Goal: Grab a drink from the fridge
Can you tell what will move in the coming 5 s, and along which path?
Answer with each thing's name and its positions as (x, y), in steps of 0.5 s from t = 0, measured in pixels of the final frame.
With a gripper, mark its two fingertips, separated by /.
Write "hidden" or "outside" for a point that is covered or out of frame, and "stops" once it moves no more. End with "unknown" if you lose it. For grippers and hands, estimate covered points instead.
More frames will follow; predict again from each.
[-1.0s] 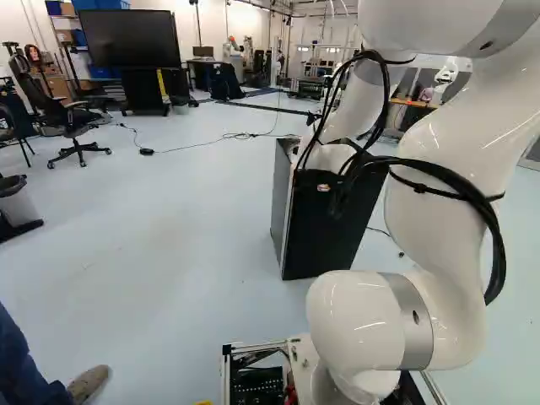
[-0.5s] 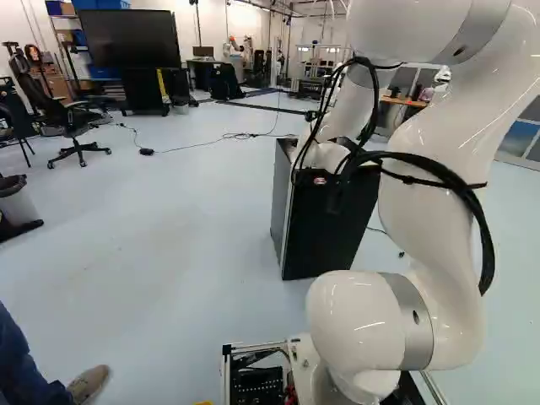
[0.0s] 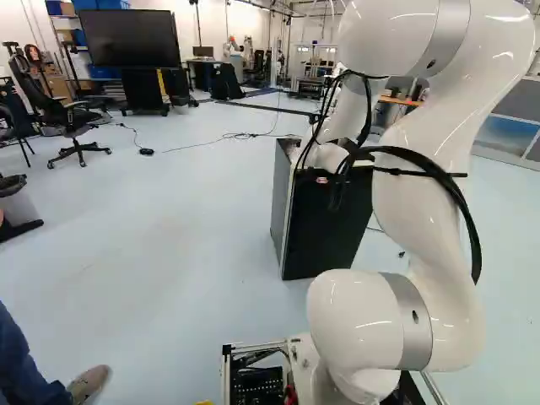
robot gripper: (307, 142)/(332, 142) (307, 142)/(332, 142) (307, 141)/(333, 141) (309, 136)/(334, 136) (310, 132)/(336, 132) (310, 131)/(335, 131) (308, 133)/(333, 133) (304, 139)/(330, 139) (302, 150)/(329, 150) (301, 165)/(330, 165) (300, 173)/(331, 173)

